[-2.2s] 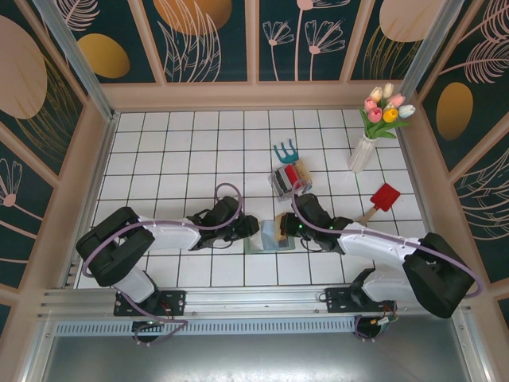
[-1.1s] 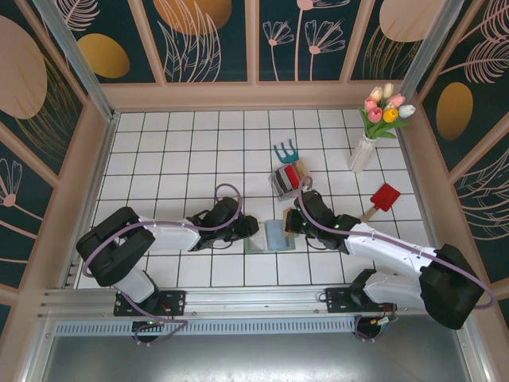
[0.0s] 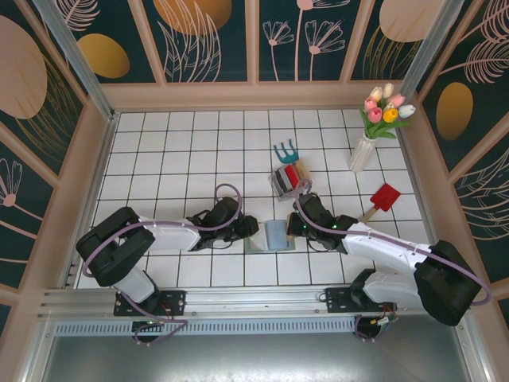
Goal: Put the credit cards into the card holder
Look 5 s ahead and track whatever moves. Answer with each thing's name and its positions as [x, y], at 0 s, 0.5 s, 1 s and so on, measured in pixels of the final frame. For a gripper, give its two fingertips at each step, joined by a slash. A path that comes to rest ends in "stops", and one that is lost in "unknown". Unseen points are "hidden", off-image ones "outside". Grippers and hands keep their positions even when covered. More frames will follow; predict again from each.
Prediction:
orange credit card: [291, 226] [285, 225] [273, 224] [271, 227] [274, 232] [269, 232] [264, 234] [261, 236] [260, 237] [257, 238] [256, 238]
robot's left gripper: [251, 228]/[258, 225] [251, 228]/[258, 225] [246, 225]/[255, 222] [235, 223]/[246, 218] [244, 230]/[252, 227] [246, 230]/[252, 227] stops
robot's right gripper: [307, 215]/[307, 215] [300, 213]/[300, 213] [287, 212]/[287, 212] [284, 211]/[285, 211] [288, 220]/[288, 221] [282, 221]/[283, 221] [278, 223]/[278, 223] [273, 223]/[274, 223] [276, 226]/[284, 228] [274, 229]/[277, 230] [271, 230]/[274, 231]

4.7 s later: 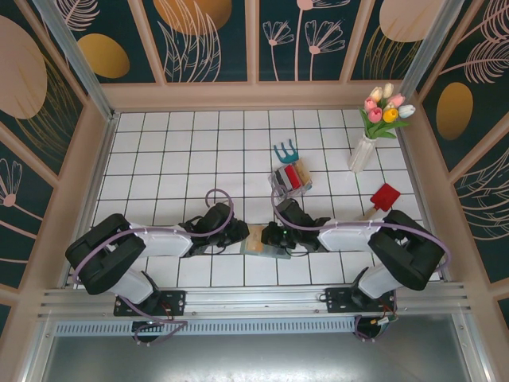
orange credit card: [255, 238] [256, 238] [263, 237] stops
red credit card: [293, 177] [293, 177] [293, 177] [293, 177] [293, 177] [293, 177] [294, 177] [295, 177] [295, 170] [286, 164] [279, 165]
robot's left gripper: [244, 231]/[249, 229] [243, 231]/[247, 229] [240, 229]/[244, 227] [251, 204]/[263, 200] [245, 195]/[260, 189] [247, 196]/[262, 190] [248, 196]/[263, 190] [249, 197]/[263, 191] [248, 195]/[262, 189] [263, 176]/[271, 169] [274, 168]/[275, 165]
robot's right gripper: [273, 230]/[275, 231] [275, 228]/[280, 228] [288, 224]/[296, 224] [317, 175]/[328, 175] [308, 169]/[318, 167] [308, 171]/[316, 168] [312, 168]/[315, 167] [314, 164]/[315, 164] [313, 158]/[313, 158] [309, 158]/[309, 159] [300, 159]/[300, 159]

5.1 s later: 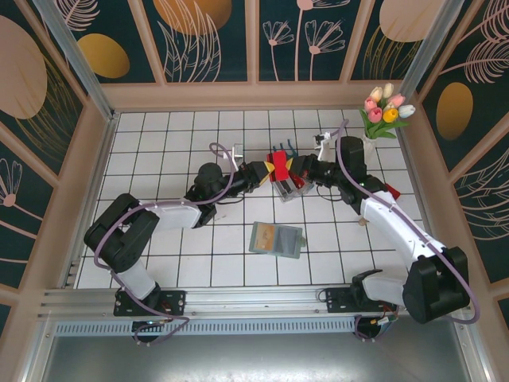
red credit card: [278, 166] [269, 187] [269, 222] [270, 236] [275, 237] stops
robot's left gripper: [273, 167]/[274, 165] [265, 179]/[265, 179] [265, 227]/[265, 227] [269, 235]/[269, 235] [274, 234]/[274, 233] [273, 235]/[274, 234] [271, 234]/[271, 234] [275, 235]/[276, 235] stops
robot's right gripper: [300, 160]/[300, 160] [312, 185]/[318, 188] [307, 226]/[315, 229] [309, 228]/[316, 231] stops

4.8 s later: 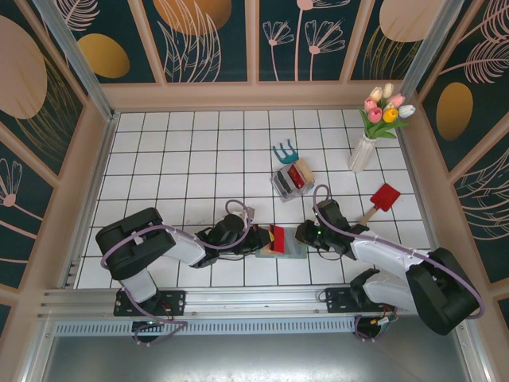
red credit card: [277, 239] [280, 240] [281, 241] [283, 240] [286, 240] [289, 239] [293, 240] [297, 241] [296, 242] [293, 242] [290, 242]
robot's left gripper: [274, 237]/[274, 237] [277, 238]/[278, 238] [279, 238]/[279, 238] [278, 241]/[279, 241] [283, 238]/[283, 238] [286, 238]/[287, 237] [292, 239]/[292, 239] [295, 239]/[296, 239] [292, 241]/[297, 240] [287, 240]/[293, 239] [285, 240]/[294, 239]
robot's right gripper: [311, 230]/[316, 232] [311, 230]/[316, 232] [311, 229]/[317, 231] [317, 229]/[324, 232] [319, 228]/[329, 232] [326, 230]/[334, 234] [323, 230]/[328, 232] [323, 230]/[328, 232] [323, 230]/[328, 233] [323, 230]/[327, 233] [317, 237]/[324, 240]

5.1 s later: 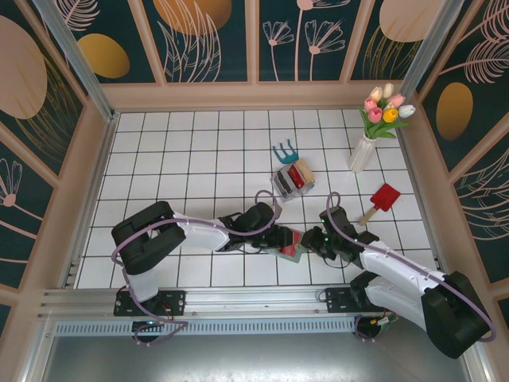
robot's left gripper: [285, 240]/[294, 239] [287, 243]/[297, 242] [278, 239]/[290, 241] [278, 236]/[292, 237] [279, 236]/[291, 238] [276, 237]/[289, 238] [281, 239]/[291, 240] [270, 233]/[286, 234] [239, 205]/[259, 197] [236, 198]/[254, 187] [237, 198]/[255, 187]
robot's right gripper: [316, 237]/[322, 240] [314, 237]/[318, 239] [314, 236]/[319, 238] [313, 234]/[317, 236] [313, 233]/[318, 236] [312, 233]/[317, 235] [312, 233]/[317, 235] [318, 214]/[329, 218] [303, 173]/[312, 172] [298, 173]/[306, 169] [296, 175]/[305, 170]

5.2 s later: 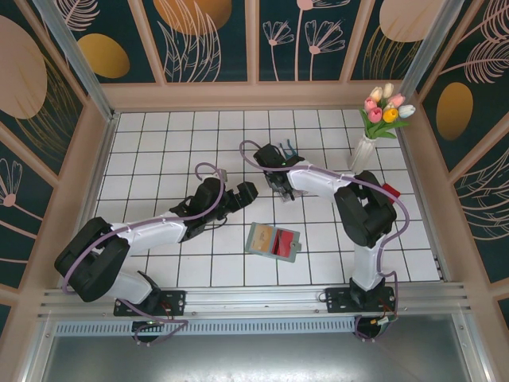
black credit card: [282, 183] [282, 183] [281, 180] [273, 173] [271, 168] [264, 170] [267, 172] [270, 174] [290, 191] [301, 236] [305, 240]
robot's left gripper: [237, 198]/[255, 187] [237, 199]/[255, 188] [238, 200]/[256, 189] [239, 196]/[256, 187] [254, 180]/[261, 173] [259, 172]/[260, 170] [260, 171]/[260, 171] [262, 173]/[262, 172] [248, 192]/[257, 186] [243, 228]/[258, 225] [247, 232]/[261, 230]
robot's right gripper: [296, 174]/[305, 170] [298, 171]/[304, 168] [300, 169]/[302, 168] [296, 162]/[297, 162] [287, 160]/[287, 160] [282, 161]/[282, 161] [281, 162]/[282, 162] [279, 164]/[282, 165] [307, 185]/[308, 185] [320, 226]/[320, 226] [323, 231]/[323, 232]

